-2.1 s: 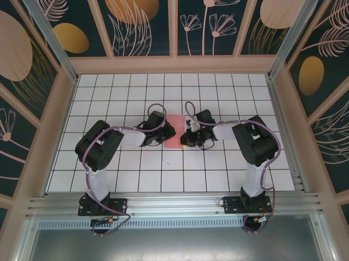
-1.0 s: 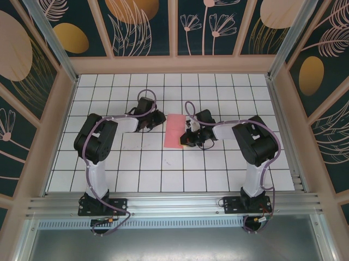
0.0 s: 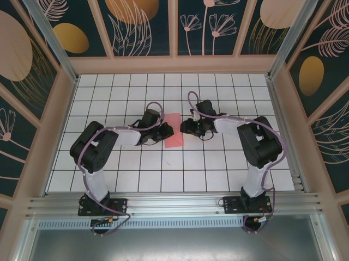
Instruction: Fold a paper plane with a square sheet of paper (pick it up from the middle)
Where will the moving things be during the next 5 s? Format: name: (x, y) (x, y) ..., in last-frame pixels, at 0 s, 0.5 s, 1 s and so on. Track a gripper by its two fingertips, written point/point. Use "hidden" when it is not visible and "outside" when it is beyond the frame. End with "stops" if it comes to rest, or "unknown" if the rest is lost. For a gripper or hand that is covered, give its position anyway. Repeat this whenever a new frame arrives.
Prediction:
pink folded sheet of paper: (173, 130) (173, 130) (173, 130) (173, 130) (173, 129) (173, 130) (173, 130) (173, 130) (176, 130) (184, 129) (183, 136)
robot's left gripper: (172, 133)/(173, 133) (172, 135)/(173, 134) (172, 134)/(174, 134) (172, 134)/(174, 134) (172, 134)/(174, 134) (172, 134)/(174, 134) (172, 135)/(173, 134) (171, 136)/(173, 135) (166, 123)/(170, 121) (158, 123)/(163, 121) (175, 133)/(177, 132)
robot's right gripper: (181, 130)/(187, 132) (182, 130)/(189, 132) (181, 131)/(186, 133) (179, 133)/(183, 134) (179, 132)/(181, 133) (179, 133)/(182, 134) (181, 135)/(182, 135) (181, 135)/(181, 136) (186, 130)/(186, 130) (190, 131)/(190, 131) (193, 133)/(199, 136)

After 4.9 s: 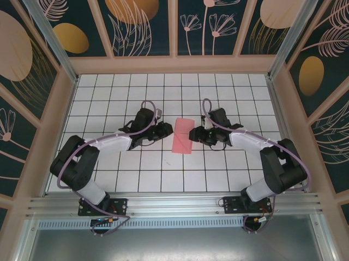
pink folded sheet of paper: (183, 136) (183, 136) (183, 136) (183, 136) (182, 136) (182, 136) (186, 128) (194, 121) (193, 127) (184, 139) (183, 140)
robot's left gripper: (170, 131)/(173, 130) (184, 133)/(185, 132) (183, 138)/(184, 138) (182, 139)/(183, 138) (182, 138)/(183, 138) (182, 138)/(183, 138) (176, 137)/(179, 135) (148, 128)/(150, 127) (132, 130)/(134, 129) (137, 133)/(139, 131) (171, 141)/(174, 139)
robot's right gripper: (189, 138)/(196, 140) (194, 131)/(199, 134) (191, 127)/(196, 130) (190, 126)/(194, 128) (187, 128)/(191, 130) (187, 137)/(190, 139) (190, 137)/(190, 137) (198, 114)/(198, 114) (186, 142)/(186, 142) (171, 141)/(180, 139) (194, 137)/(198, 138)

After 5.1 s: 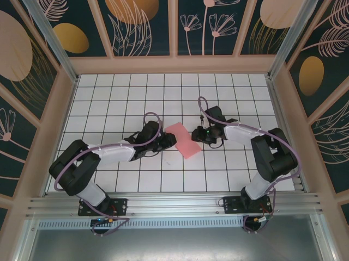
robot's left gripper: (170, 142)/(175, 140) (175, 141)/(180, 139) (171, 139)/(178, 136) (175, 134)/(178, 133) (182, 139)/(184, 138) (181, 144)/(183, 144) (180, 146)/(181, 145) (180, 146)/(181, 146) (179, 146)/(181, 146) (176, 138)/(183, 139) (182, 153)/(191, 160)
robot's right gripper: (193, 139)/(198, 140) (193, 149)/(198, 151) (194, 144)/(200, 145) (205, 122)/(214, 124) (201, 134)/(208, 136) (197, 140)/(203, 143) (191, 142)/(198, 145) (190, 143)/(194, 145) (189, 141)/(191, 143) stops

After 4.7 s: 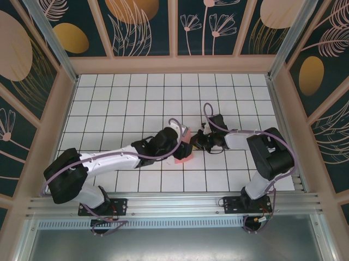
robot's left gripper: (182, 143)/(190, 146) (181, 155)/(190, 162) (184, 155)/(187, 158) (185, 154)/(185, 155) (181, 153)/(181, 153) (181, 152)/(182, 152) (178, 149)/(178, 149) (175, 148)/(175, 148) stops
robot's right gripper: (189, 144)/(189, 144) (188, 143)/(188, 143) (188, 142)/(188, 142) (188, 142)/(191, 144) (190, 129)/(193, 131) (185, 132)/(185, 133) (184, 133)/(184, 133) stops

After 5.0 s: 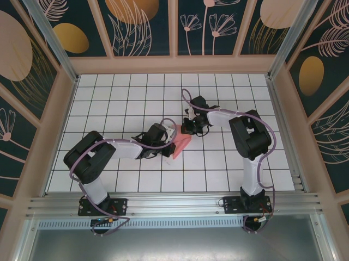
robot's right gripper: (182, 133)/(182, 133) (182, 133)/(182, 133) (182, 131)/(184, 131) (185, 139)/(185, 139) (183, 141)/(183, 141) (182, 142)/(182, 142) (184, 143)/(184, 143) (185, 144)/(185, 144) (187, 141)/(187, 141) (188, 137)/(188, 137) (187, 138)/(188, 138)

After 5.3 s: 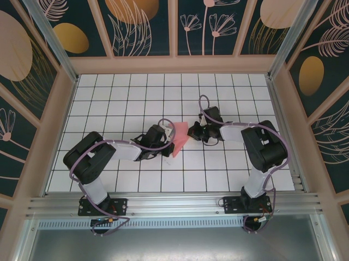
robot's right gripper: (188, 135)/(188, 135) (188, 135)/(188, 135) (184, 139)/(184, 139) (180, 144)/(180, 144) (178, 145)/(178, 145) (178, 148)/(178, 148) (176, 151)/(176, 151) (175, 153)/(175, 153) (174, 154)/(174, 154) stops

